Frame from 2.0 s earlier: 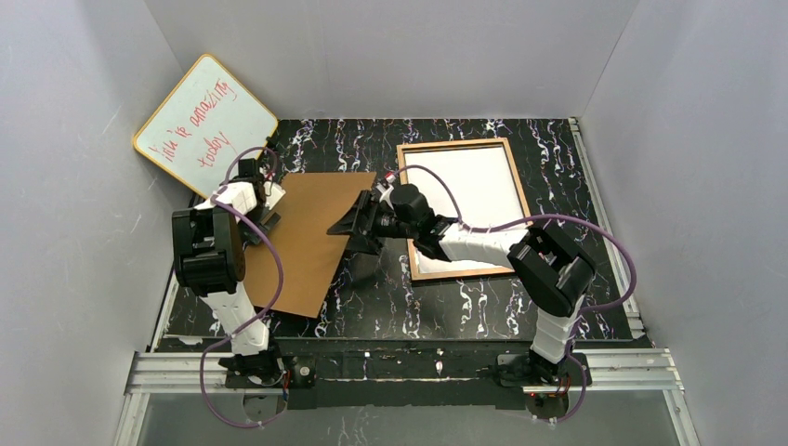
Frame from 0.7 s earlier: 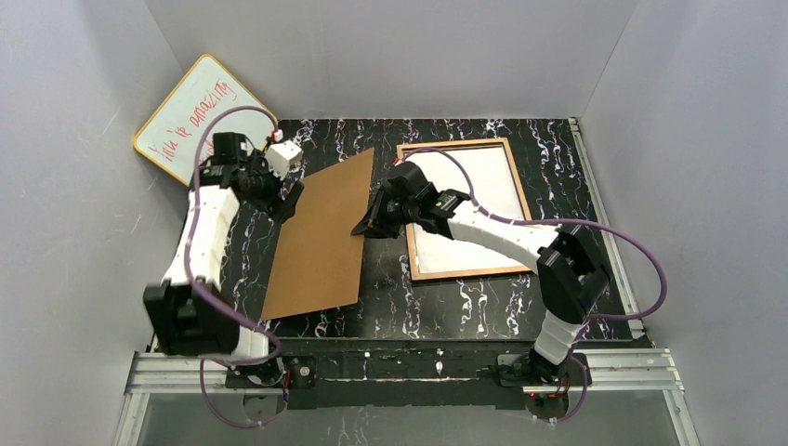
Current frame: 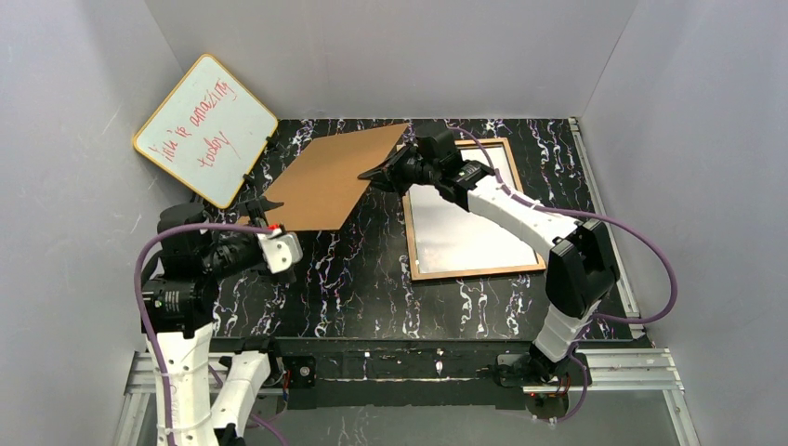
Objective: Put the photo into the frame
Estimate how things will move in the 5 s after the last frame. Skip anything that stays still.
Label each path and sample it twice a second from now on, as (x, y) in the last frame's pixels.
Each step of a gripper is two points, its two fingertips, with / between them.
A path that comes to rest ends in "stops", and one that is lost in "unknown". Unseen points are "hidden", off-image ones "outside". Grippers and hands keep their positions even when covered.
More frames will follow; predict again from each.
brown backing board: (325, 176) (307, 182) (309, 187) (328, 185) (329, 192) (327, 196) (323, 191) (341, 163) (418, 134) (483, 152) (521, 163)
robot's left gripper: (292, 204)/(306, 248) (296, 207)/(301, 237) (297, 212)/(297, 212) (296, 187)/(296, 187) (300, 191)/(300, 191) (301, 193)/(301, 193) (301, 191)/(302, 195) (277, 116)/(305, 155) (282, 127)/(311, 158) (349, 176)/(371, 192) (387, 208)/(405, 215)
robot's right gripper: (360, 176)/(360, 177) (342, 182)/(343, 183) (343, 186)/(343, 186) (382, 148)/(392, 164) (396, 192)/(401, 160) (360, 218)/(362, 181) (354, 203)/(354, 198) (359, 172)/(359, 171) (450, 120)/(450, 120) (516, 123)/(517, 123) (538, 162)/(538, 163)

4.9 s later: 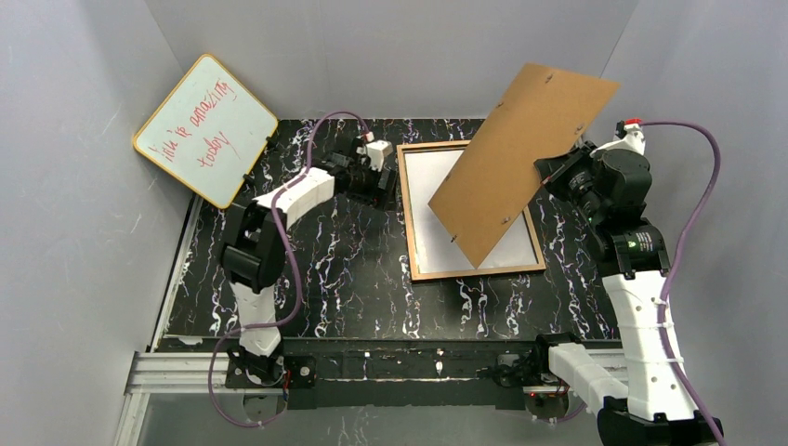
brown backing board: (521, 163) (521, 164) (521, 165) (522, 165) (522, 165) (521, 166) (512, 168) (486, 176) (458, 177) (433, 162) (407, 163)
wooden picture frame: (469, 207) (469, 207) (469, 207) (469, 207) (469, 207) (468, 209) (447, 222) (421, 231) (412, 232) stops
robot's left gripper: (377, 201)/(397, 210) (395, 210)/(409, 215) (405, 208)/(417, 213) (404, 208)/(414, 213) (405, 210)/(413, 215) (405, 211)/(411, 215) (394, 211)/(398, 214) (359, 217)/(364, 220) (323, 219)/(330, 222) (327, 183)/(339, 208) (355, 221)/(350, 255)
robot's right gripper: (539, 160)/(539, 160) (538, 166)/(538, 166) (540, 161)/(541, 162) (541, 161)/(541, 162) (541, 161)/(541, 162) (541, 162)/(542, 162) (536, 162)/(536, 162) (521, 168)/(521, 168) (494, 172)/(494, 172) (479, 152)/(479, 152) (443, 157)/(443, 157)

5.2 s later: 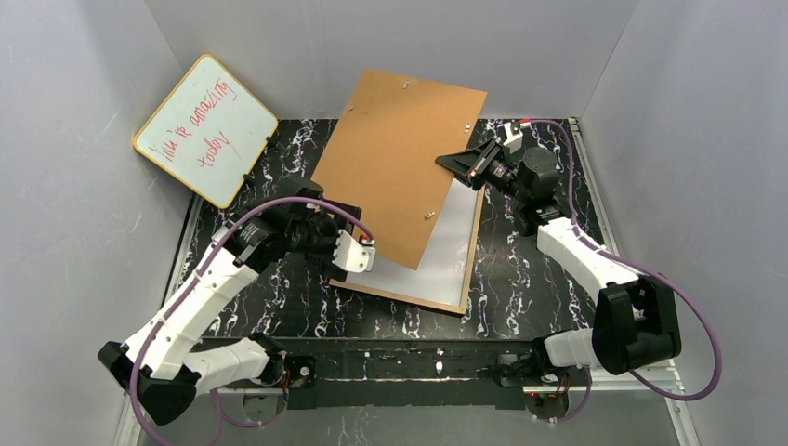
brown backing board: (398, 166) (383, 174) (373, 178) (371, 179) (372, 179) (382, 186) (397, 197) (411, 207) (421, 216) (431, 225) (430, 231)
robot's left gripper: (358, 222)/(347, 258) (362, 221)/(350, 257) (368, 227)/(356, 263) (368, 230)/(358, 267) (363, 229)/(359, 265) (360, 233)/(360, 271) (370, 220)/(375, 260) (372, 197)/(383, 237) (330, 167)/(352, 191) (319, 192)/(341, 209) (324, 203)/(345, 215)
robot's right gripper: (438, 158)/(438, 158) (423, 162)/(423, 162) (415, 164)/(415, 164) (410, 163)/(410, 163) (415, 162)/(415, 162) (411, 163)/(411, 163) (400, 181)/(400, 181) (445, 183)/(445, 184) (480, 205)/(480, 205) (485, 208)/(485, 208) (480, 213)/(480, 213)

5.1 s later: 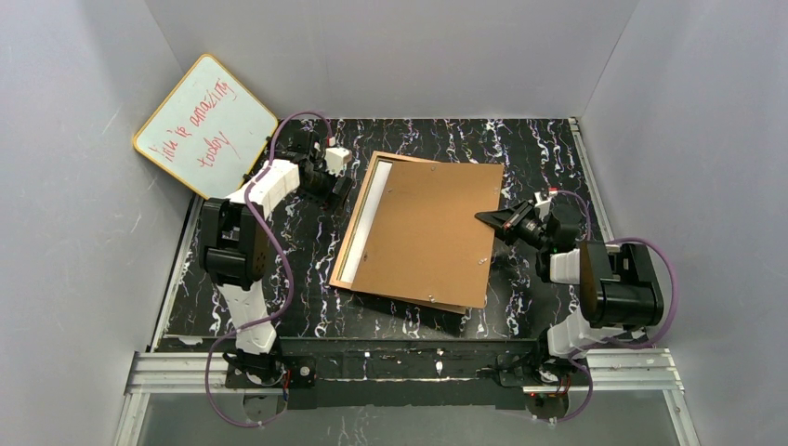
brown backing board: (428, 232) (422, 231) (418, 229) (416, 225) (414, 224) (415, 222) (415, 220) (412, 219) (410, 220) (409, 223) (408, 228)
robot's left gripper: (325, 203)/(345, 215) (328, 210)/(343, 219) (330, 217)/(343, 224) (332, 216)/(344, 224) (334, 216)/(344, 223) (334, 217)/(343, 223) (340, 219)/(348, 224) (350, 227)/(351, 227) (346, 241)/(347, 241) (340, 243)/(340, 244) (337, 240)/(338, 241)
robot's right gripper: (477, 214)/(477, 214) (467, 211)/(467, 211) (464, 211)/(464, 211) (461, 210)/(461, 211) (458, 208)/(458, 208) (460, 204)/(460, 204) (459, 204)/(459, 204) (453, 205)/(453, 205) (435, 196)/(452, 204) (442, 206)/(473, 211) (440, 205)/(471, 210)

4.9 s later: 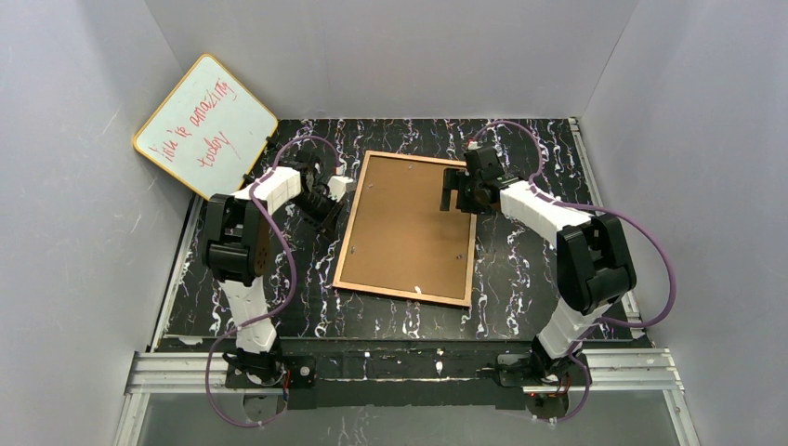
robot's left gripper: (337, 240)/(338, 241) (341, 242)/(343, 242) (341, 246)/(343, 247) (343, 244)/(347, 247) (344, 254)/(347, 256) stops
robot's right gripper: (442, 207)/(474, 210) (423, 221)/(438, 223) (411, 282)/(411, 282) (411, 290)/(411, 290) (414, 294)/(414, 294) (418, 290)/(418, 290) (421, 287)/(421, 287) (415, 292)/(415, 292) (417, 291)/(417, 291) (424, 288)/(424, 288) (422, 279)/(424, 279)

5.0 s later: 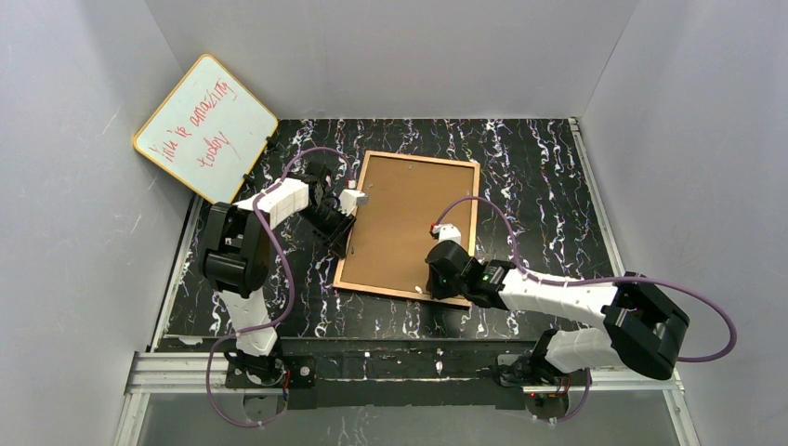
robot's right gripper: (428, 286)/(428, 286) (378, 257)/(395, 255) (357, 248)/(366, 248) (353, 249)/(361, 249) (351, 248)/(359, 249) (350, 247)/(357, 248) (348, 247)/(355, 248) (348, 247)/(355, 248) (350, 235)/(360, 238) (398, 208)/(415, 214) (472, 194)/(494, 210)

